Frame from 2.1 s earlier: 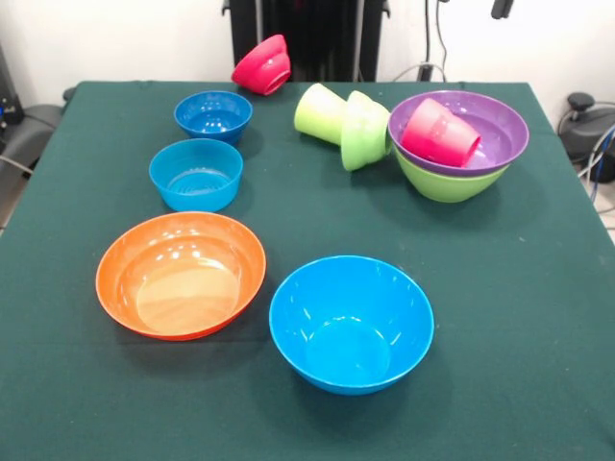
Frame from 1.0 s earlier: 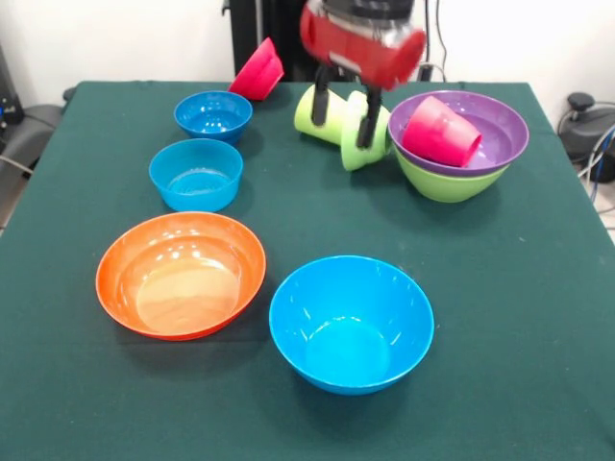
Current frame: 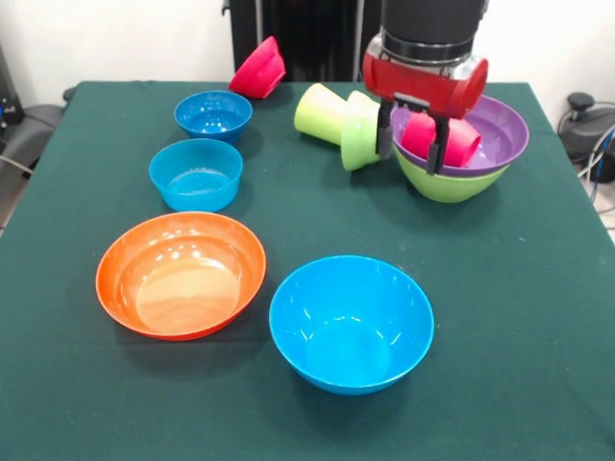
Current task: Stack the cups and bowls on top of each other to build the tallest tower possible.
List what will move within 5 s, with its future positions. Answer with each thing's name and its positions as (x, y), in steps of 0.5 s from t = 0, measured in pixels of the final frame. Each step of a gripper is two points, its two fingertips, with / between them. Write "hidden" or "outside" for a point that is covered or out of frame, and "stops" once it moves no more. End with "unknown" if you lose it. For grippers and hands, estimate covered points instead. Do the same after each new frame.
gripper: (429, 171)/(392, 158) (440, 156)/(401, 144) (467, 147)/(428, 138) (480, 131)/(443, 123) (487, 114)/(450, 106) (486, 107)/(449, 100) (458, 102)/(424, 94) (442, 111)/(408, 103) (435, 130)/(402, 123) (413, 132)/(382, 124) (416, 126)/(387, 119)

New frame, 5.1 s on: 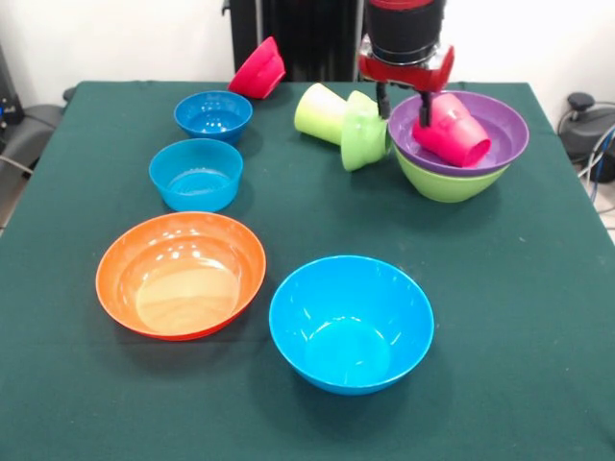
pink cup: (451, 132) (470, 129) (480, 127) (481, 126) (475, 124) (467, 124) (450, 124) (434, 124) stops
gripper: (422, 125)/(392, 118) (451, 119)/(420, 114) (457, 114)/(426, 109) (467, 104)/(436, 98) (464, 90)/(434, 79) (441, 89)/(412, 77) (434, 90)/(406, 78) (441, 88)/(413, 76) (446, 87)/(418, 75) (446, 84)/(418, 72) (435, 83)/(407, 71)

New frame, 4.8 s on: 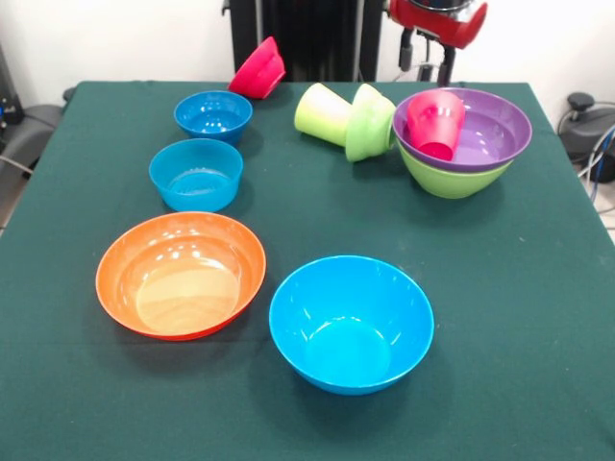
pink cup: (435, 123) (435, 123) (435, 123) (435, 123) (435, 123) (435, 123) (438, 126) (447, 131) (450, 133) (453, 134) (455, 135)
purple bowl: (462, 130) (462, 130) (462, 130) (462, 130) (462, 130) (462, 130) (461, 130) (453, 133) stops
small green bowl: (370, 124) (370, 124) (370, 124) (370, 124) (370, 124) (370, 124) (368, 126) (356, 134) (353, 136) stops
gripper: (439, 83)/(411, 71) (432, 83)/(404, 71) (432, 83)/(405, 71) (424, 79)/(397, 66) (419, 84)/(392, 71) (420, 85)/(394, 73) (437, 101)/(409, 90) (446, 113)/(417, 103) (447, 118)/(417, 108) (452, 119)/(422, 110) (459, 120)/(428, 112)

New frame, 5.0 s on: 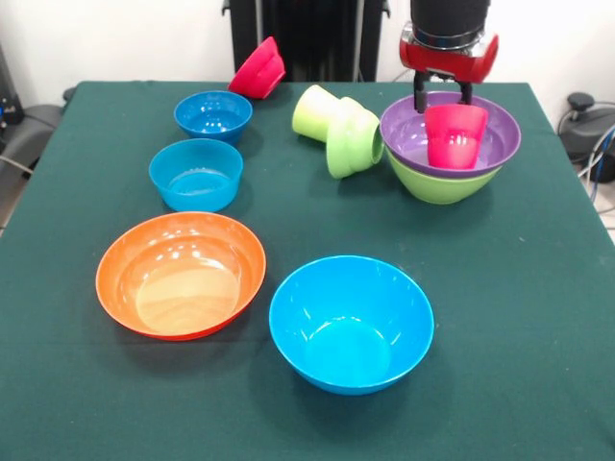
small green bowl: (353, 138) (353, 141) (355, 156) stops
gripper: (460, 120)/(429, 112) (463, 118)/(432, 110) (466, 128)/(433, 119) (471, 145)/(436, 136) (479, 153)/(442, 144) (482, 151)/(444, 141) (488, 174)/(448, 163) (488, 225)/(446, 212) (477, 266)/(435, 249) (477, 290)/(434, 272) (477, 294)/(433, 275)

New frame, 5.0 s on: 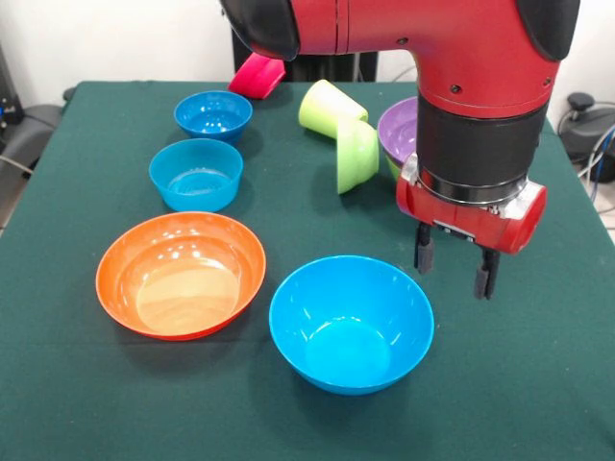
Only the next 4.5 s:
gripper: (477, 294)/(433, 275) (449, 274)/(407, 255) (415, 257)/(374, 238) (419, 266)/(375, 250) (447, 265)/(398, 256) (454, 273)/(405, 266) (442, 289)/(394, 282) (417, 294)/(368, 287) (410, 294)/(361, 288) (410, 270)/(362, 264)

